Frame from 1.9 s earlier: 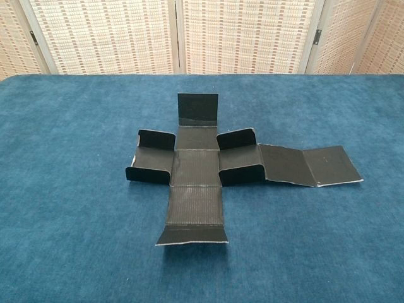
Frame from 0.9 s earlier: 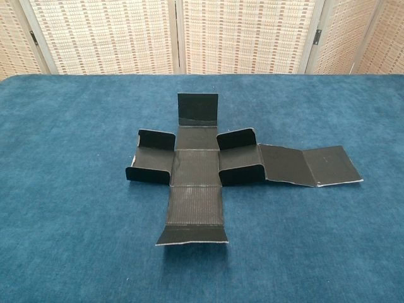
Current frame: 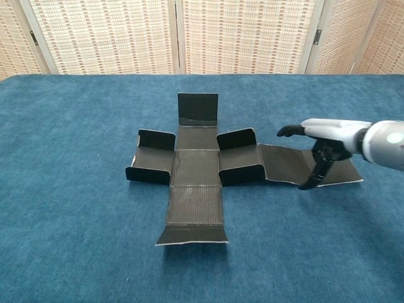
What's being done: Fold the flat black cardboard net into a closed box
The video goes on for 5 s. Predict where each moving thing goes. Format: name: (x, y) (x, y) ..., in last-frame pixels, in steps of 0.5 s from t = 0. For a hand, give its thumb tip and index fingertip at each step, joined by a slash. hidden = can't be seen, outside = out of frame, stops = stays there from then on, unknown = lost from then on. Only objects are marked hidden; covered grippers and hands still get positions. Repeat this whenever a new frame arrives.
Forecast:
black cardboard box: (223, 169) (223, 169) (223, 169) (215, 171) (205, 175) (196, 175) (193, 177) (194, 177) (193, 175) (189, 173) (186, 170)
left robot hand: outside outside outside (14, 141)/(35, 90) (56, 157)/(79, 104) (93, 173)/(116, 117) (115, 178)/(138, 117) (135, 172)/(154, 104) (141, 191)/(167, 127) (147, 205)/(171, 143) (147, 207)/(166, 149)
right robot hand: (299, 188)/(278, 135) (285, 187)/(266, 139) (281, 188)/(264, 145) (270, 179)/(253, 134) (264, 174)/(242, 126) (259, 171)/(233, 122) (254, 172)/(226, 124) (247, 169)/(211, 126) (235, 159)/(184, 128) (222, 152)/(164, 129) (214, 150)/(154, 123)

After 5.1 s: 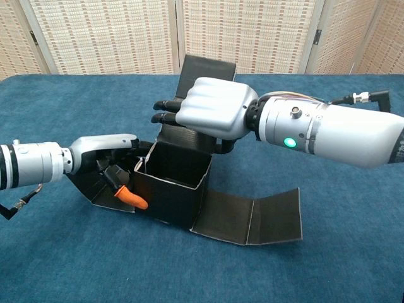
black cardboard box: (186, 170) (166, 155) (138, 98) (142, 77) (145, 80) (148, 105) (161, 143) (167, 164) (166, 166) (165, 170) (167, 172)
left robot hand: (147, 206)/(165, 149) (135, 185)/(146, 135) (118, 119)/(124, 98) (121, 89)/(126, 82) (122, 106)/(127, 82) (125, 140)/(137, 93) (137, 184)/(153, 126) (142, 206)/(162, 145) (144, 210)/(164, 151) (143, 213)/(165, 153) (143, 216)/(166, 154)
right robot hand: (213, 150)/(152, 121) (238, 119)/(182, 64) (318, 69)/(356, 51) (244, 52)/(283, 41) (201, 50)/(243, 32) (184, 99)/(145, 20) (191, 157)/(160, 106) (198, 188)/(151, 145) (196, 192)/(155, 153) (196, 195)/(162, 165) (199, 200)/(162, 173)

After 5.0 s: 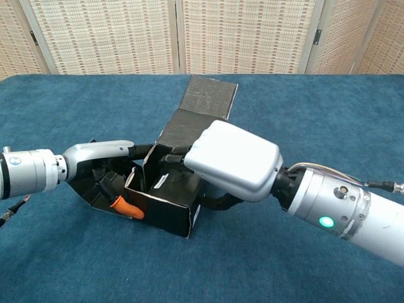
black cardboard box: (167, 172) (167, 170) (167, 170) (170, 172) (182, 169) (182, 172) (182, 169) (182, 169) (168, 162) (162, 161) (162, 161)
left robot hand: (143, 216)/(166, 154) (145, 215)/(167, 155) (147, 214)/(168, 155) (147, 214)/(167, 158) (145, 208)/(161, 156) (147, 203)/(168, 141) (116, 167)/(134, 102) (107, 166)/(128, 99) (99, 163)/(117, 99) (96, 163)/(113, 100) (95, 164)/(113, 100)
right robot hand: (199, 200)/(162, 173) (202, 199)/(164, 174) (208, 202)/(172, 181) (207, 211)/(180, 191) (210, 204)/(189, 187) (233, 196)/(164, 151) (289, 189)/(247, 121) (280, 222)/(253, 166) (225, 191)/(211, 141) (223, 187)/(212, 144) (220, 199)/(218, 151)

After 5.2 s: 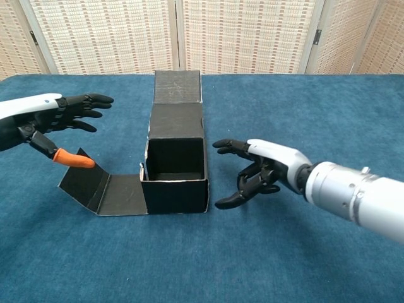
black cardboard box: (162, 161) (160, 158) (155, 144) (176, 70) (181, 69) (178, 91) (172, 111) (166, 124) (162, 135) (161, 146) (166, 155)
left robot hand: (94, 164)/(114, 100) (90, 162)/(109, 98) (84, 156)/(101, 90) (77, 179)/(83, 155) (113, 179)/(128, 154) (111, 128)/(123, 99) (112, 107)/(129, 75) (116, 121)/(140, 91) (119, 140)/(141, 118) (124, 161)/(144, 145) (130, 174)/(147, 160)
right robot hand: (215, 205)/(218, 151) (189, 200)/(194, 149) (171, 184)/(184, 140) (177, 101)/(199, 83) (189, 97)/(211, 83) (189, 123)/(210, 105) (182, 147)/(201, 123) (175, 166)/(193, 135) (172, 180)/(186, 144) (170, 194)/(182, 152) (177, 202)/(185, 157)

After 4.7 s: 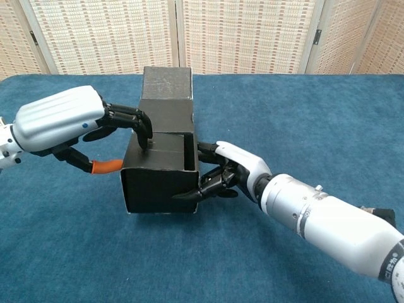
black cardboard box: (161, 149) (169, 159) (168, 159) (166, 162) (163, 163) (160, 150) (162, 151) (161, 156) (160, 160) stops
left robot hand: (126, 163)/(145, 148) (133, 182)/(148, 169) (135, 193)/(153, 175) (134, 197)/(145, 188) (131, 196)/(143, 186) (127, 173)/(154, 140) (112, 158)/(145, 107) (101, 160)/(130, 96) (95, 182)/(126, 119) (112, 194)/(138, 139) (131, 200)/(146, 147)
right robot hand: (172, 197)/(182, 154) (181, 206)/(186, 160) (179, 210)/(185, 161) (178, 215)/(184, 163) (175, 213)/(181, 164) (169, 200)/(178, 153) (171, 202)/(181, 153) (178, 219)/(190, 158) (202, 202)/(206, 144) (243, 127)/(236, 77) (255, 123)/(249, 82)

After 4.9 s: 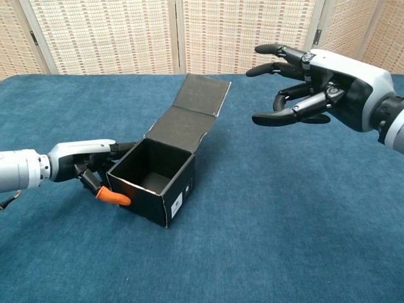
black cardboard box: (162, 162) (161, 148) (161, 132) (157, 136) (148, 162) (143, 163) (142, 165) (143, 167) (145, 168) (147, 167) (147, 163)
left robot hand: (130, 203)/(146, 148) (133, 190)/(143, 140) (134, 179)/(141, 128) (132, 175)/(140, 119) (126, 178)/(141, 125) (123, 179)/(138, 130) (117, 184)/(133, 129) (95, 183)/(114, 120) (69, 170)/(90, 109) (67, 166)/(86, 106) (66, 160)/(84, 100)
right robot hand: (252, 118)/(246, 74) (266, 143)/(258, 114) (243, 146)/(241, 128) (177, 105)/(186, 94) (144, 94)/(153, 82) (141, 139)/(147, 114) (141, 161)/(144, 127) (142, 174)/(141, 137) (150, 184)/(145, 147) (154, 183)/(149, 149) (150, 168)/(151, 148)

